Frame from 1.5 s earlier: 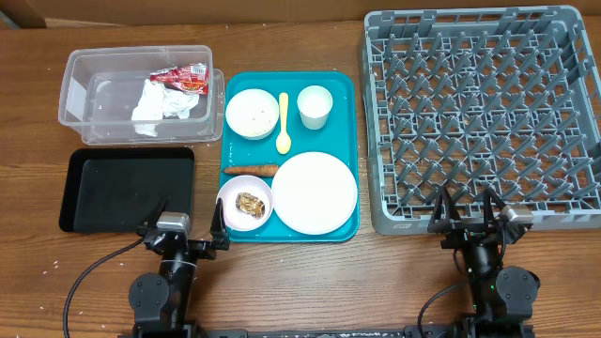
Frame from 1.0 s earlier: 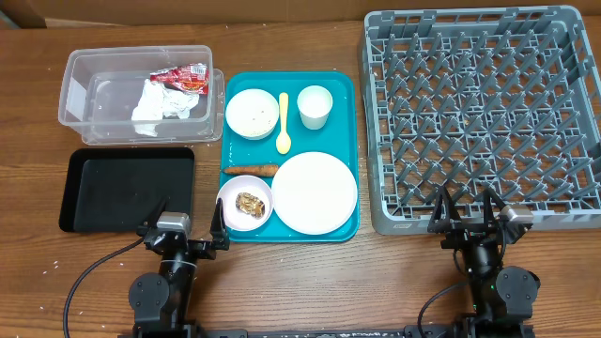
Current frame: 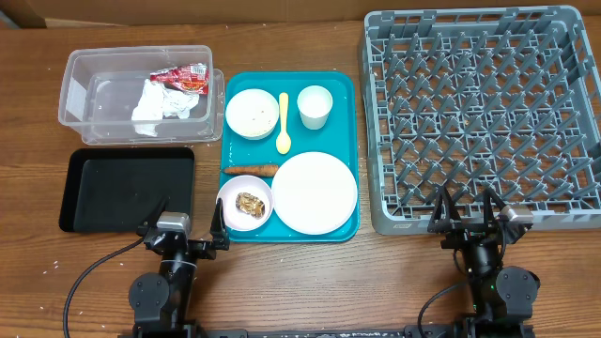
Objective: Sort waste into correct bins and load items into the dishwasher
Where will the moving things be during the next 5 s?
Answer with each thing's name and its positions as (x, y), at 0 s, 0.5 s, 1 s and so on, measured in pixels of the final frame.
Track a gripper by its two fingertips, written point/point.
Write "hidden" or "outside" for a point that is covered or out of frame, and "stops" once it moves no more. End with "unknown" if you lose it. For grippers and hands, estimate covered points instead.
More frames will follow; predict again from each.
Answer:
white paper cup: (315, 107) (315, 107) (315, 107) (315, 107) (315, 107) (315, 107) (315, 107) (317, 108) (325, 102) (321, 59) (342, 66)
robot's left gripper: (169, 197)/(218, 200) (169, 197)/(219, 200) (183, 192)/(231, 202) (162, 157)/(218, 169) (208, 81)/(260, 90) (258, 74)/(300, 81) (293, 82)/(322, 90) (303, 100)/(304, 100) (315, 96)/(315, 96) (306, 59)/(306, 59) (333, 71)/(333, 71)
robot's right gripper: (443, 187)/(488, 189) (446, 186)/(492, 189) (448, 184)/(494, 187) (468, 154)/(527, 151) (467, 103)/(527, 107) (445, 107)/(498, 112) (439, 114)/(489, 121) (438, 114)/(488, 121) (430, 98)/(475, 102) (369, 79)/(393, 74) (349, 79)/(369, 65)

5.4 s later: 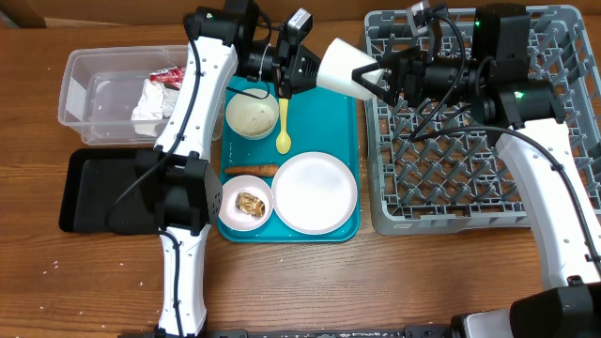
white paper cup: (347, 69) (345, 70) (345, 70) (346, 70) (379, 87) (412, 103) (441, 146) (448, 181) (444, 193) (438, 199) (438, 199)
robot's left gripper: (339, 74)/(339, 74) (337, 73)/(337, 73) (340, 74)/(340, 74) (339, 74)/(339, 73) (339, 73)/(340, 70) (338, 78)/(339, 75) (308, 98)/(312, 97) (272, 108)/(276, 108) (265, 108)/(274, 108) (261, 96)/(269, 96) (238, 87)/(240, 87)
robot's right gripper: (353, 76)/(367, 67) (351, 76)/(364, 68) (345, 82)/(362, 72) (345, 81)/(359, 74) (351, 78)/(364, 73) (407, 83)/(423, 90) (440, 151)/(469, 163) (443, 176)/(474, 187) (428, 176)/(469, 192) (426, 134)/(467, 148) (354, 112)/(395, 116)

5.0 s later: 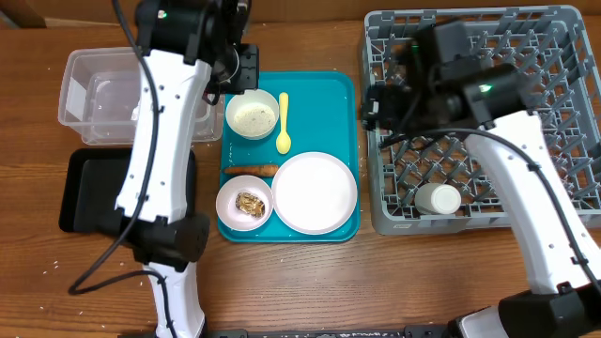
white bowl: (253, 114) (253, 114) (253, 114) hidden hidden (244, 128) (234, 104) (169, 153) (150, 184) (150, 186) (141, 181)
white rice: (253, 118) (253, 118) (253, 118) hidden hidden (244, 132) (234, 109) (165, 160) (143, 197) (142, 205) (137, 210)
robot's left gripper: (238, 87)/(240, 87) (249, 92)/(260, 92) (266, 124)/(276, 125) (268, 131)/(278, 133) (271, 136)/(275, 137) (268, 135)/(269, 135) (260, 106)/(260, 106) (196, 151)/(196, 151) (169, 171)/(169, 171) (159, 169)/(159, 169) (131, 169)/(131, 169)
robot's right gripper: (354, 112)/(395, 116) (334, 101)/(371, 107) (387, 98)/(424, 111) (387, 100)/(425, 113) (388, 102)/(425, 115) (388, 103)/(425, 116) (388, 104)/(425, 117) (389, 110)/(427, 122) (389, 115)/(428, 126) stops

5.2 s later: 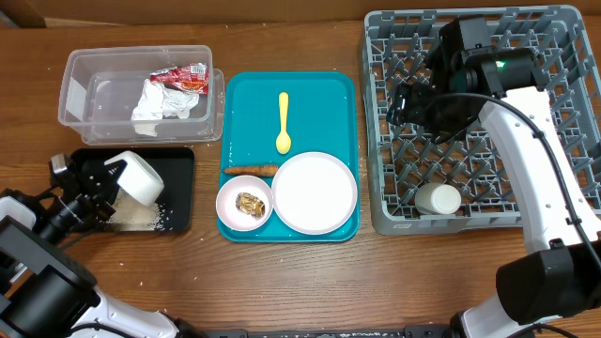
white bowl: (136, 177) (137, 174) (187, 141) (268, 86) (309, 97) (313, 106) (315, 112) stops
robot's left gripper: (126, 162)/(125, 162) (123, 160)/(123, 160) (135, 129)/(135, 128) (289, 94)/(289, 94) (332, 118)/(332, 118) (332, 126)/(332, 127) (302, 116)/(326, 135) (235, 139)/(271, 141) (270, 197)/(296, 195) (264, 208)/(277, 206) (266, 205)/(267, 205)
robot's right gripper: (389, 119)/(429, 128) (390, 121)/(429, 129) (389, 121)/(430, 130) (391, 123)/(432, 131) (392, 125)/(434, 134) (396, 114)/(434, 121) (420, 99)/(470, 107) (429, 113)/(481, 121) stops

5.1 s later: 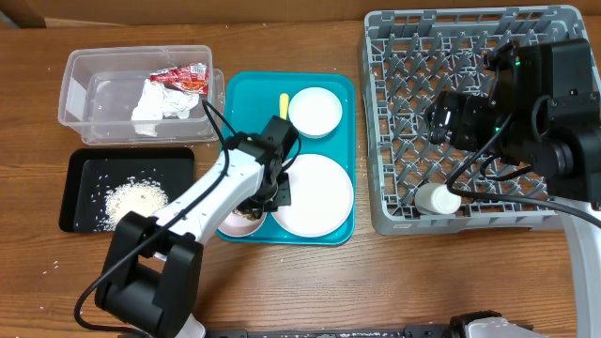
pink bowl: (239, 209) (208, 172) (167, 148) (189, 169) (178, 169) (171, 166) (194, 176) (219, 191) (220, 208) (232, 202) (240, 207)
brown food scrap: (246, 209) (210, 175) (156, 150) hidden hidden (176, 195) (175, 196) (174, 196) hidden (174, 196) (174, 196)
robot's left gripper: (267, 207)/(268, 207) (256, 145)/(256, 145) (177, 136)/(177, 136) (185, 163)/(185, 163) (168, 164)/(168, 164) (160, 158)/(160, 158) (179, 137)/(179, 137) (242, 194)/(242, 194) (245, 206)/(245, 206) (265, 206)/(266, 206) (265, 211)/(272, 212)

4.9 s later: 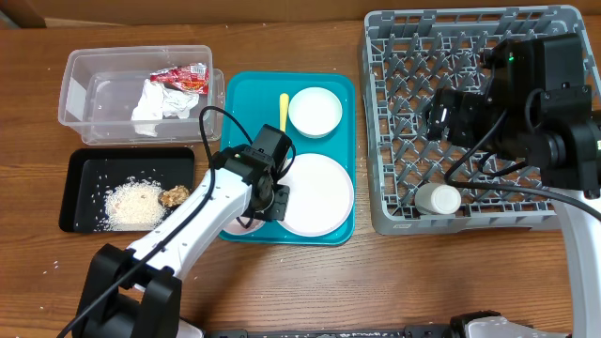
carrot: hidden hidden hidden (249, 170) (251, 166) (245, 154) (221, 116) hidden (147, 212) (161, 219) (149, 209)
robot's left gripper: (267, 211)/(270, 211) (261, 201)/(282, 204) (262, 150)/(287, 165) (248, 160)/(265, 176) (259, 170)/(263, 174) (256, 140)/(260, 141) (206, 106)/(212, 107) (138, 164)/(145, 163) (140, 198)/(146, 195) (146, 211)/(150, 207) (127, 208)/(134, 193)

